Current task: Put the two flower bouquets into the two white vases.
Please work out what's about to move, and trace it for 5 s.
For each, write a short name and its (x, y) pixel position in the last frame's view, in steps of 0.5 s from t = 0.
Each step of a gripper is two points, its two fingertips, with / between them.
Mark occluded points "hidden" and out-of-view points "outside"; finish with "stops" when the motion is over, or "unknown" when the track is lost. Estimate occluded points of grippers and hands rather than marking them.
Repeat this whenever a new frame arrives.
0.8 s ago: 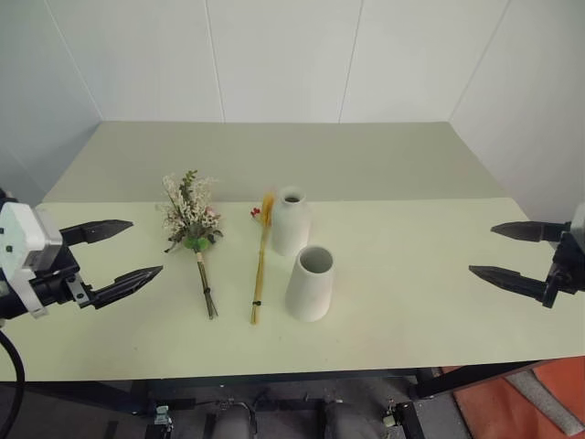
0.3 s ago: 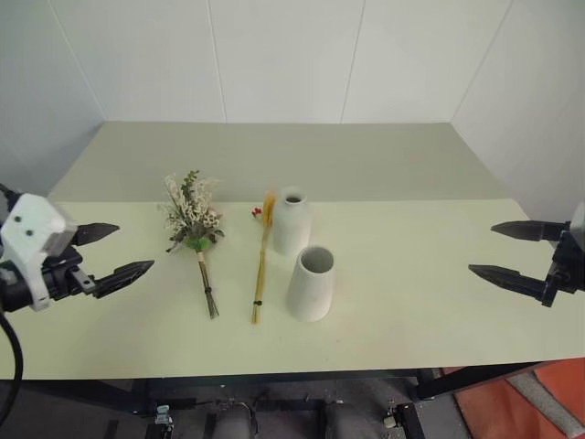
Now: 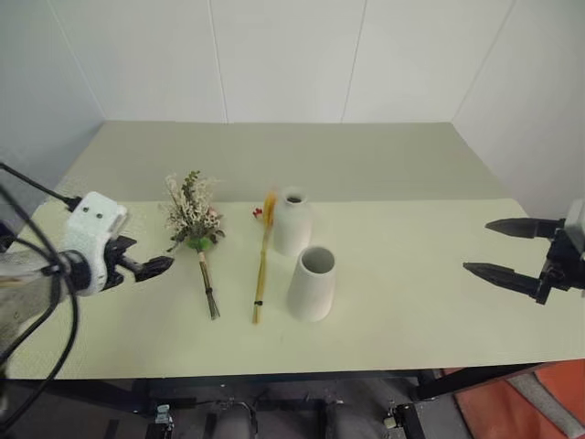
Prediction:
pink rose and dried flower bouquet: (197, 232) (196, 232) (204, 232) (222, 111) (256, 41) (301, 52) (326, 88) (335, 136) (329, 149) (331, 149) (335, 149)
yellow wheat bouquet: (264, 251) (263, 251) (261, 252) (267, 251) (269, 251) (266, 251) (264, 251) (265, 251) (265, 251) (256, 248) (232, 155)
left gripper: (137, 241)/(175, 260) (175, 254)/(205, 261) (191, 255)/(197, 257) (224, 143)/(230, 143) (265, 79)/(271, 79) (305, 96)/(311, 98) (308, 127)/(321, 136) (269, 168)/(296, 188) (248, 233)/(277, 249) (246, 258)/(261, 264) (234, 182)/(240, 184)
right gripper: (484, 226)/(463, 264) (474, 222)/(453, 262) (468, 226)/(448, 267) (463, 220)/(442, 256) (462, 217)/(438, 250) (467, 219)/(440, 251) (472, 218)/(444, 250) (469, 217)/(442, 249) (462, 216)/(436, 249) stops

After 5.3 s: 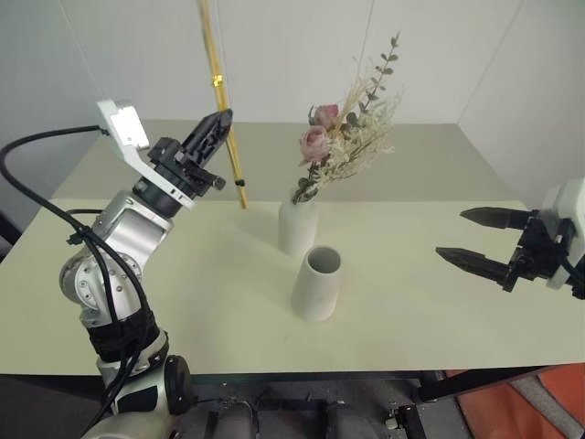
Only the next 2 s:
yellow wheat bouquet: (213, 62) (292, 92) (375, 133) (364, 194) (367, 208)
left gripper: (226, 110)/(232, 111) (282, 151)/(290, 154) (337, 209)/(346, 215) (269, 216)/(281, 240) (186, 217)/(202, 256)
right gripper: (459, 214)/(435, 249) (464, 215)/(439, 251) (470, 216)/(443, 252) (470, 220)/(445, 255) (470, 226)/(447, 259)

